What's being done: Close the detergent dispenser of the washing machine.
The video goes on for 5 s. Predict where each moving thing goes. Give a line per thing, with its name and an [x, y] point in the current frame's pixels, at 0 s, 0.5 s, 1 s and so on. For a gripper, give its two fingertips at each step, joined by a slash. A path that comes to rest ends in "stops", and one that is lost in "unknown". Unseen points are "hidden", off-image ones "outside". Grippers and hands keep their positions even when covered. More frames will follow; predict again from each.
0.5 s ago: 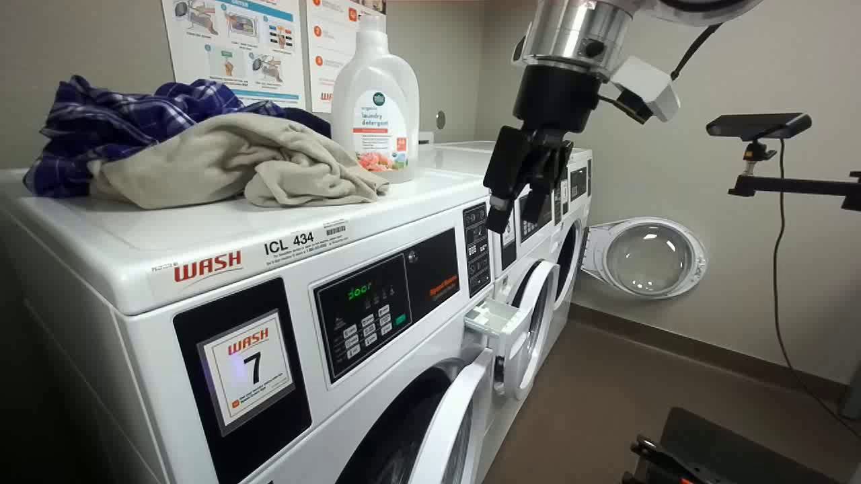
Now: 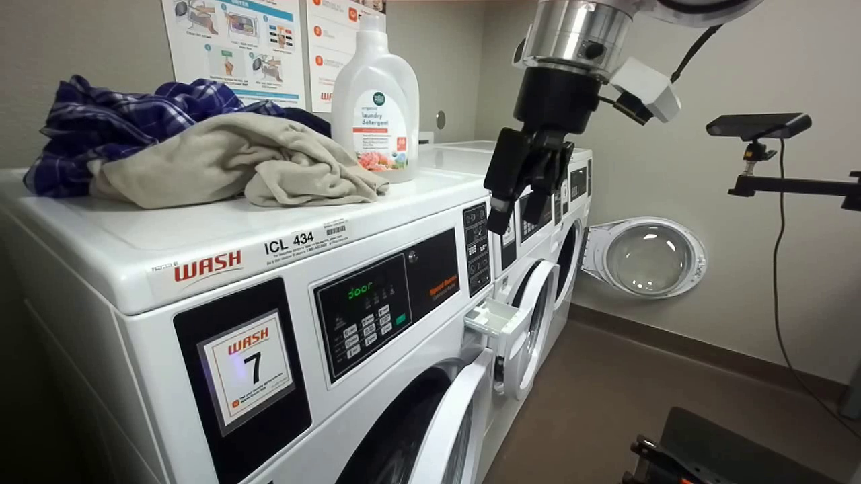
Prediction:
white detergent dispenser drawer: [495, 325] [495, 325] [495, 325] [495, 325] [495, 325] [495, 325] [489, 325] [482, 325] [478, 323] stops
gripper: [528, 223]/[496, 232] [542, 238]/[504, 249] [566, 262]/[525, 273] [592, 275]/[551, 290] [602, 305]/[562, 322] [587, 327]/[548, 341] [565, 335]/[528, 347] [539, 329]/[503, 338] [521, 327]/[486, 335] [519, 331]/[484, 338] [527, 302]/[490, 310]

